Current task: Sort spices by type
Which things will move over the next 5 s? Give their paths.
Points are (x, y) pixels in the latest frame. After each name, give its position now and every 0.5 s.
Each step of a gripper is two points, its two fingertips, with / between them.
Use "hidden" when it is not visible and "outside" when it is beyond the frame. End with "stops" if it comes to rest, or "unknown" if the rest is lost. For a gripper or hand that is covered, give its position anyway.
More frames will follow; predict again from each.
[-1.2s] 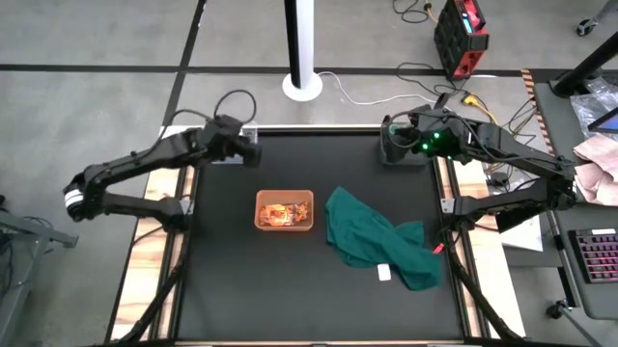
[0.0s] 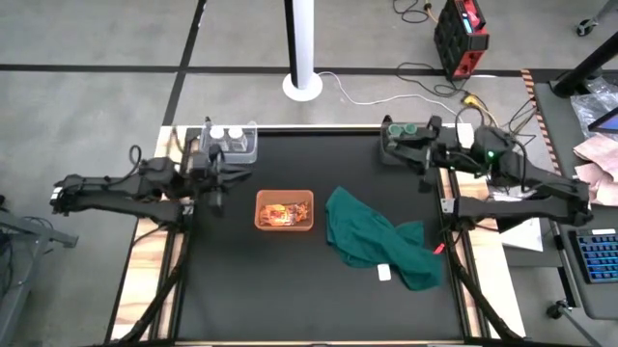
robot's left gripper: (253, 172)/(253, 172) (232, 172)/(232, 172) (233, 183)/(233, 183) (239, 186)/(239, 186) (240, 187)/(240, 187) (241, 188)/(241, 188) (244, 189)/(244, 189) (245, 190)/(245, 190) stops
robot's right gripper: (392, 151)/(394, 140) (406, 167)/(408, 155) (403, 183)/(403, 175) (392, 184)/(393, 175) (392, 184)/(392, 176) (394, 185)/(395, 178) (389, 200)/(390, 190) stops

